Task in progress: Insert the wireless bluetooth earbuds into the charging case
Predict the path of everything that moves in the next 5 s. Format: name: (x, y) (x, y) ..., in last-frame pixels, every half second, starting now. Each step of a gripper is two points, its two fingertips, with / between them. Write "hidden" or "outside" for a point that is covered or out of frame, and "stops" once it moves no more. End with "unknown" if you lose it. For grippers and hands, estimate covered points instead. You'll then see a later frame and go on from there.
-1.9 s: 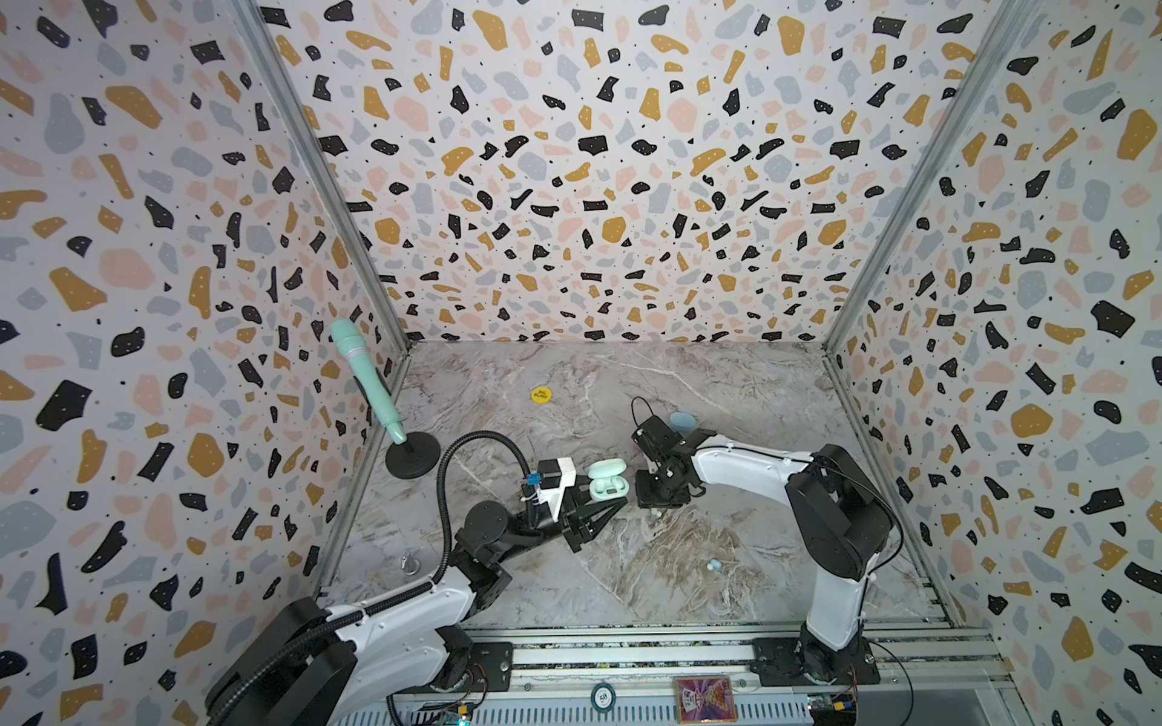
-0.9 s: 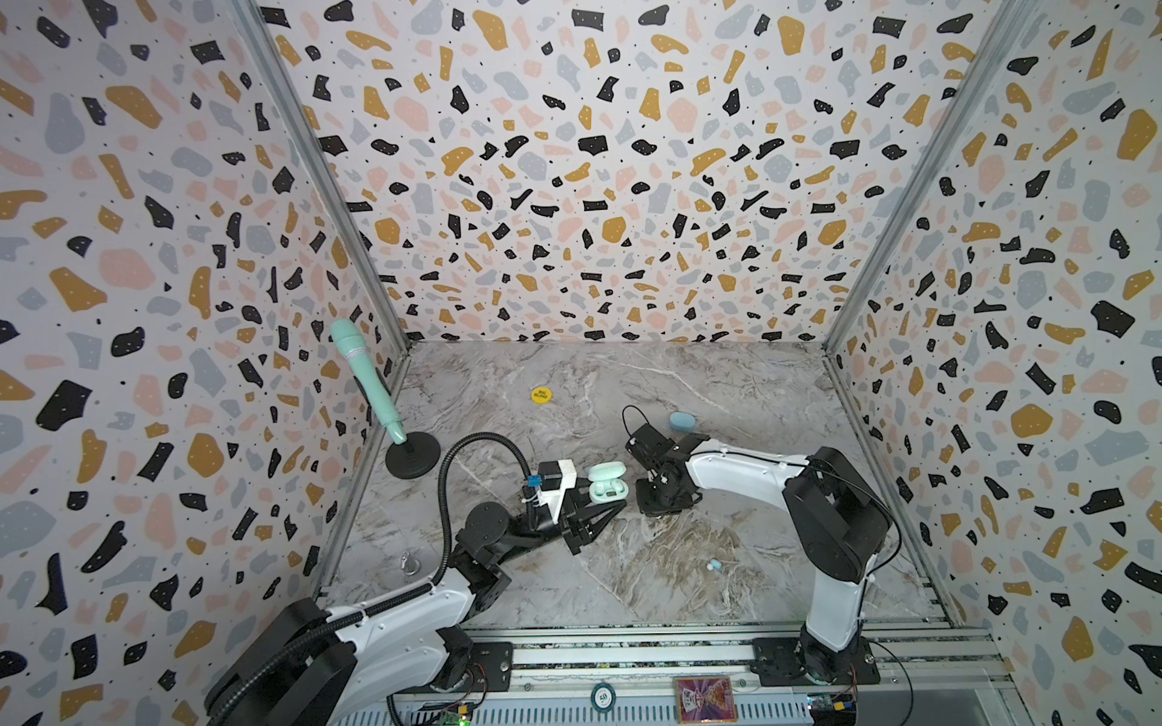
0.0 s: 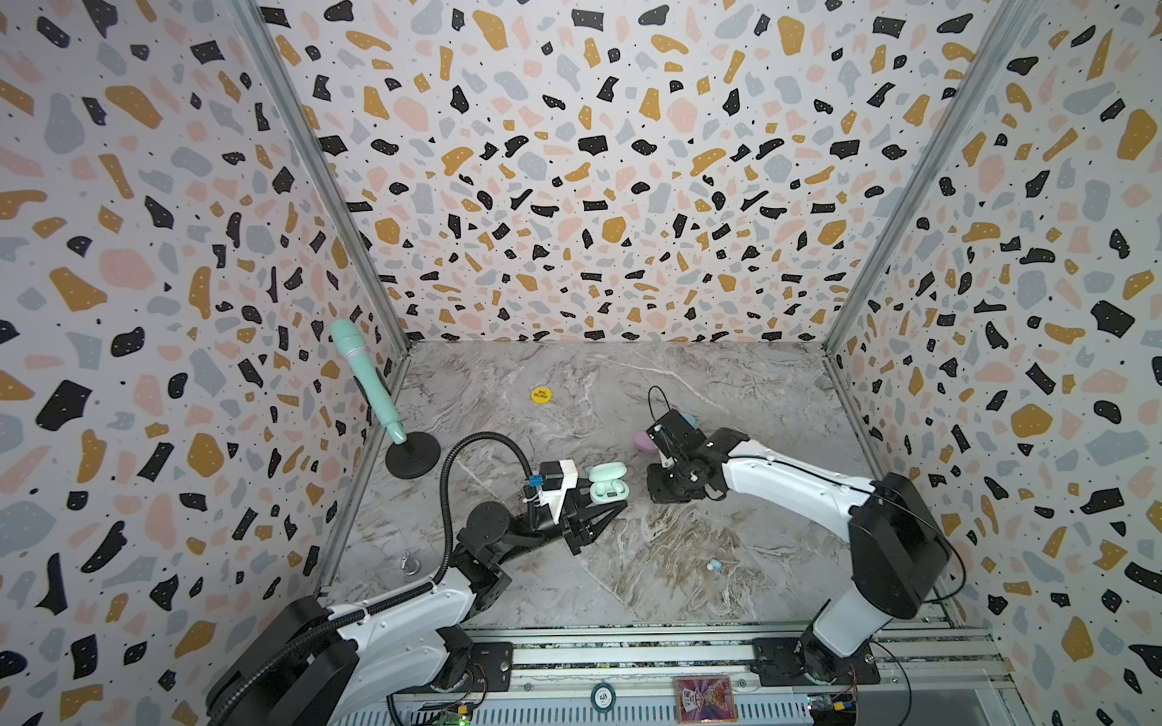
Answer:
mint green earbud: hidden (665, 474) (641, 481) hidden hidden hidden hidden hidden hidden (608, 485) hidden
robot's right gripper: (656, 494)/(662, 494) (663, 467)/(668, 468) (635, 476)/(638, 475) (607, 478)/(610, 477) (600, 478)/(603, 477) (599, 482)/(602, 481) (599, 484)/(603, 483) (601, 482)/(608, 480) (608, 479)/(620, 475) (608, 449)/(624, 445) (603, 451)/(614, 448)

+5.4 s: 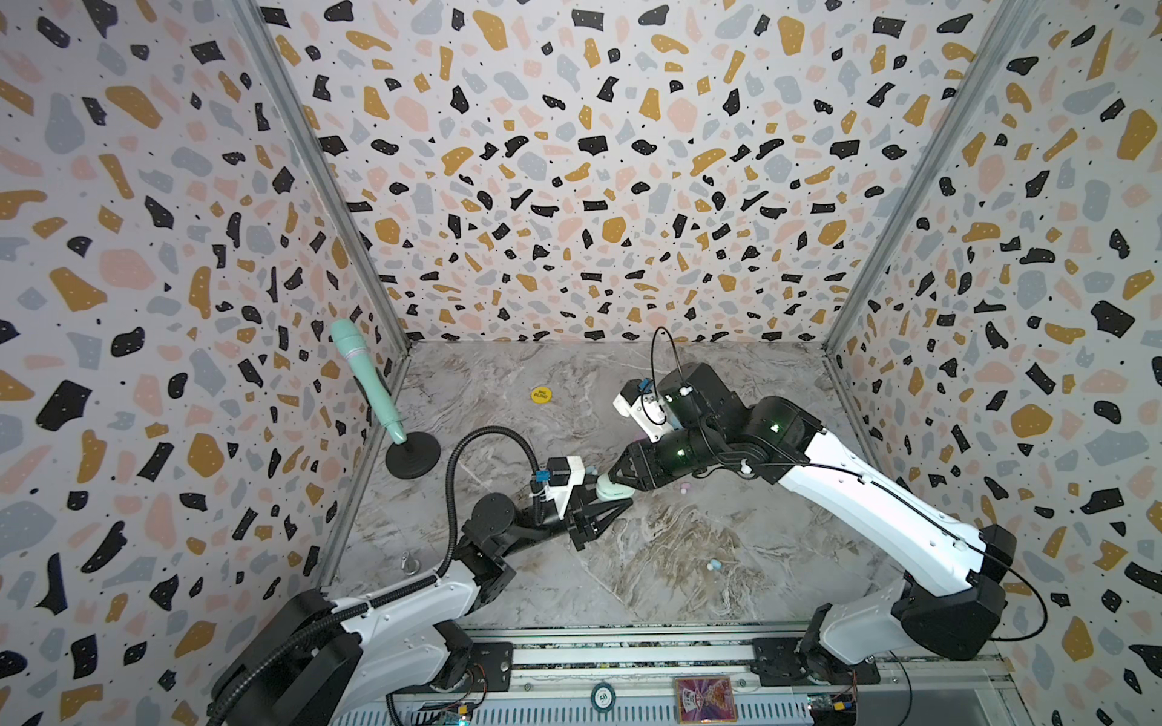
robot's left gripper: (622, 479)/(630, 499) (622, 483)/(631, 503) (622, 481)/(630, 501) (621, 481)/(630, 501) (621, 482)/(630, 502) (620, 480)/(629, 499) (619, 476)/(629, 496) (618, 476)/(628, 496) (584, 453)/(621, 483) (546, 458)/(592, 473) (529, 455)/(578, 463)
robot's right gripper: (610, 477)/(621, 473) (610, 486)/(626, 479) (606, 471)/(644, 465) (607, 477)/(631, 473) (611, 484)/(628, 481) (594, 489)/(636, 481) (590, 492)/(628, 485) (593, 490)/(624, 485) (687, 478)/(715, 480) (760, 506)/(788, 516) (764, 501)/(790, 512)

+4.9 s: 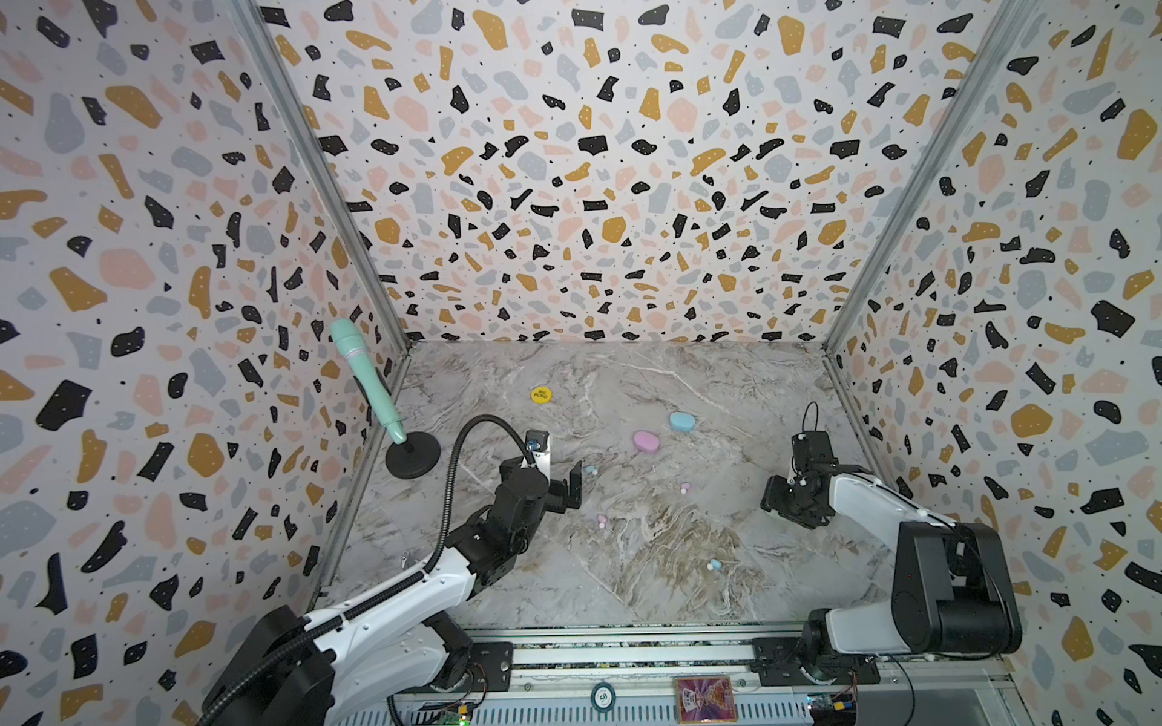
blue charging case: (683, 421) (683, 421) (683, 421) (683, 421) (683, 421) (683, 421) (683, 421) (683, 421) (686, 425) (687, 439) (678, 461)
robot's left gripper: (531, 456)/(579, 465) (530, 454)/(579, 461) (534, 456)/(582, 463) (545, 460)/(592, 470) (546, 461)/(591, 471) (545, 461)/(591, 470) (545, 461)/(591, 470) (545, 459)/(590, 467) (549, 459)/(594, 469) (578, 463)/(619, 482) (630, 472)/(659, 507)
robot's right gripper: (764, 504)/(790, 515) (759, 496)/(794, 511) (753, 471)/(796, 487) (693, 422)/(733, 430) (667, 406)/(702, 411) (665, 411)/(695, 415) (668, 414)/(695, 417) (670, 417)/(694, 420) (673, 422)/(697, 425) (677, 424)/(703, 426) (659, 460)/(685, 457)

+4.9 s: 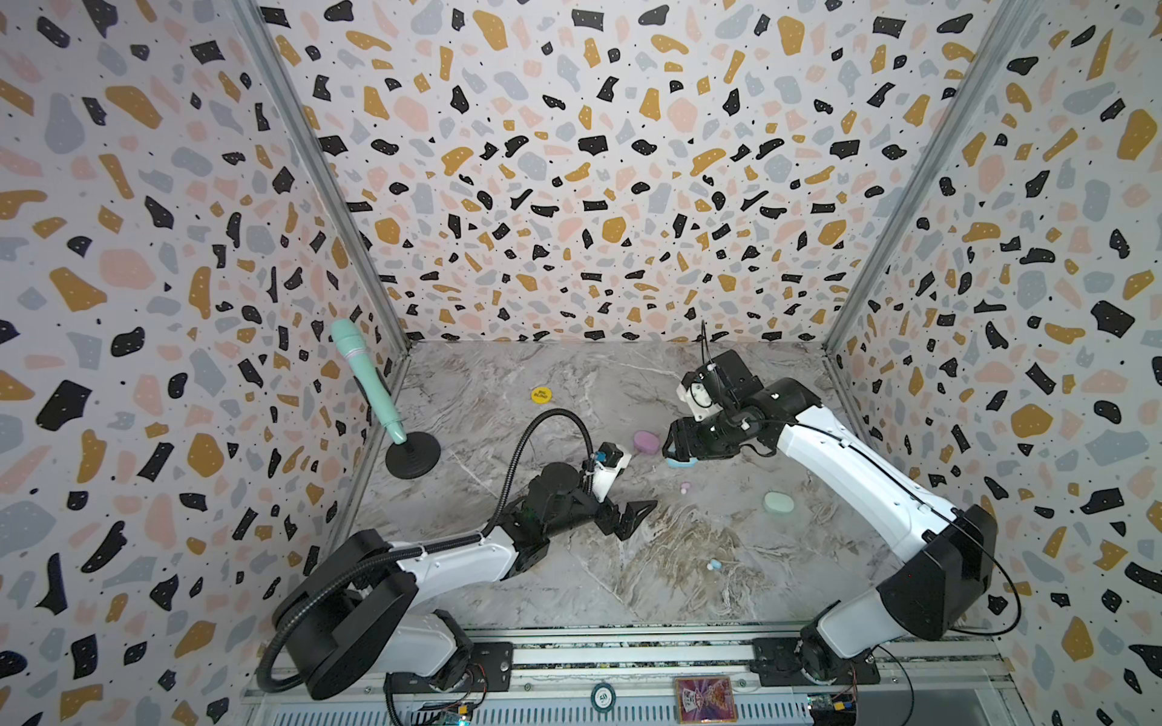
blue charging case: (679, 459) (668, 473) (657, 487) (650, 495) stops
robot's left gripper: (625, 471)/(656, 505) (645, 477)/(667, 514) (651, 483)/(666, 516) (653, 486)/(664, 512) (654, 489)/(663, 509) (654, 489)/(662, 508) (655, 490)/(663, 510) (656, 496)/(663, 516) stops
robot's right gripper: (664, 453)/(690, 452) (642, 483)/(667, 479) (636, 487)/(660, 482) (635, 490)/(659, 485) (634, 492)/(659, 487) (633, 492)/(659, 487) (639, 478)/(671, 476) (664, 503)/(699, 480) (663, 510)/(682, 479) stops

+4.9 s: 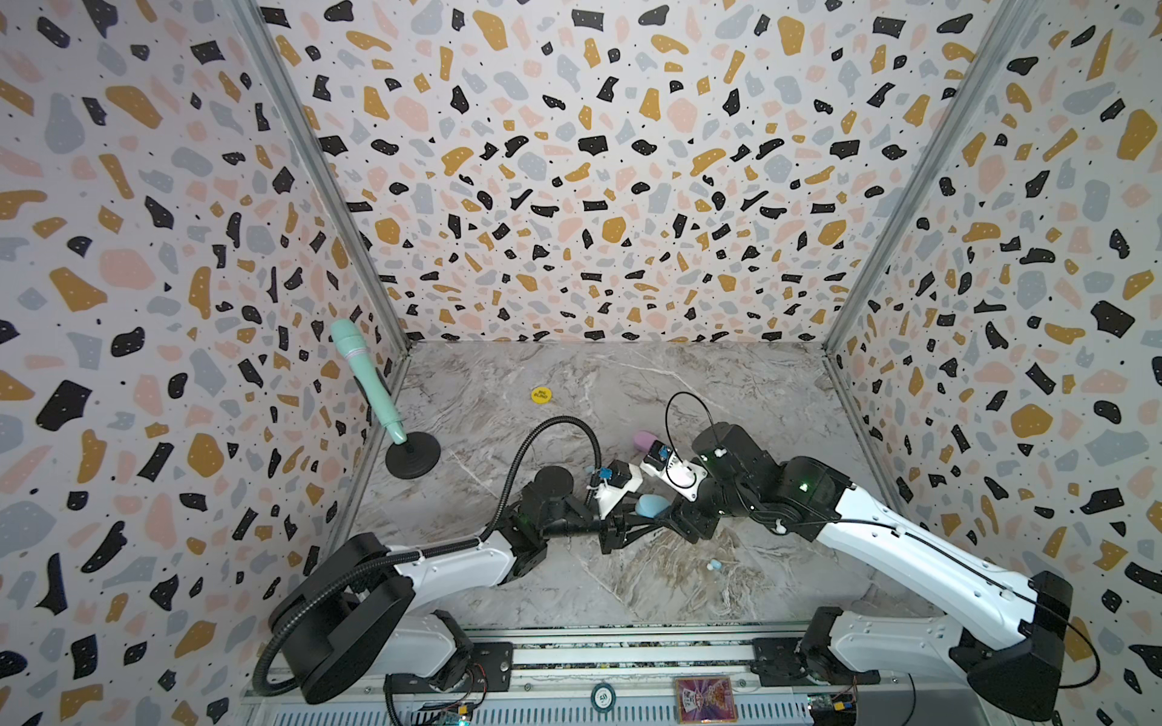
blue charging case: (652, 505) (651, 502) (651, 501) (651, 495) (638, 473) stops
robot's left gripper: (657, 505)/(663, 525) (656, 504)/(662, 523) (656, 506)/(662, 526) (657, 500)/(664, 520) (643, 478)/(651, 495) (638, 472)/(646, 490) (634, 478)/(643, 496) stops
robot's right gripper: (657, 518)/(674, 485) (659, 514)/(676, 483) (664, 488)/(686, 459) (660, 488)/(692, 451) (678, 480)/(713, 458) (692, 545)/(734, 553) (693, 563)/(726, 582) (696, 550)/(726, 571) (689, 546)/(719, 564) (678, 537)/(708, 553) (692, 542)/(715, 547)

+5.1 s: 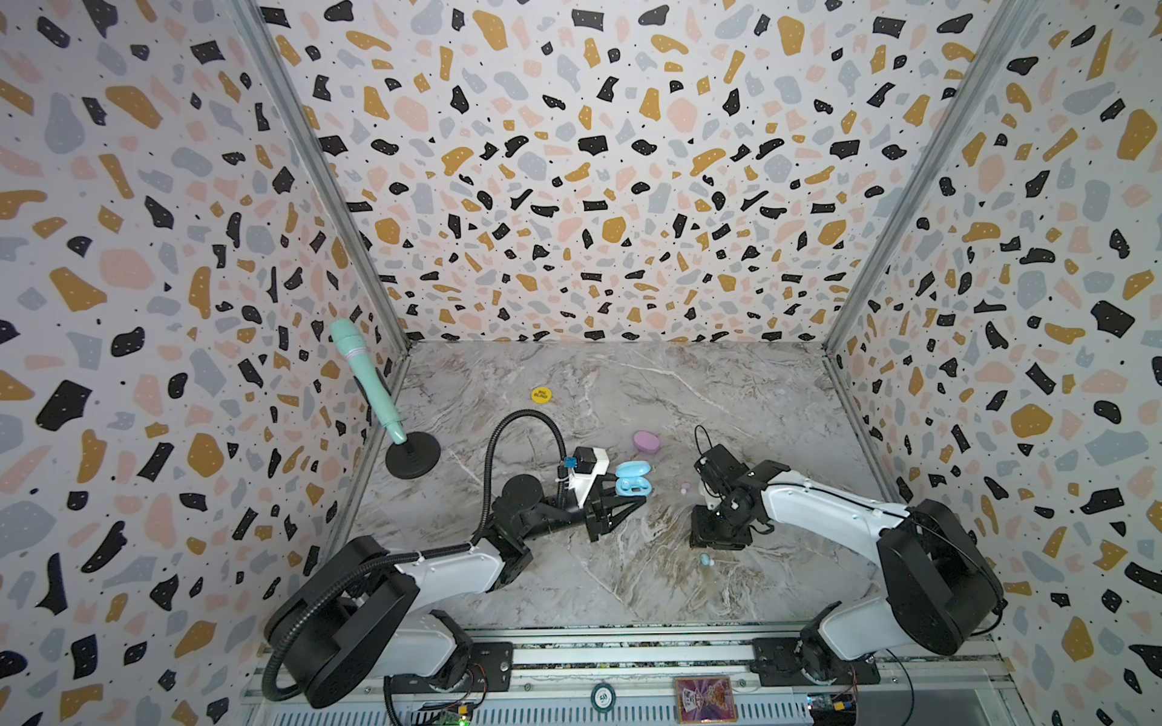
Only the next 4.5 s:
blue charging case: (632, 479) (632, 479) (632, 479) (632, 479) (632, 479) (642, 470) (656, 467) (663, 469) stops
blue earbud: (706, 559) (706, 559) (706, 559) (706, 562) (706, 563) (694, 510) (686, 489) (681, 484) (674, 479) (671, 480)
robot's left gripper: (636, 482)/(644, 500) (636, 482)/(644, 500) (636, 484)/(643, 501) (636, 484)/(643, 501) (635, 484)/(643, 501) (647, 476)/(653, 493) (664, 470)/(669, 488) (670, 478)/(674, 497) stops
robot's right gripper: (691, 545)/(712, 547) (693, 553)/(709, 552) (695, 559)/(709, 558) (699, 563)/(706, 563) (701, 561)/(706, 561) (693, 504)/(698, 505) (682, 475)/(685, 474) (678, 476)/(680, 475) (674, 472)/(676, 471) (670, 474)/(671, 473)

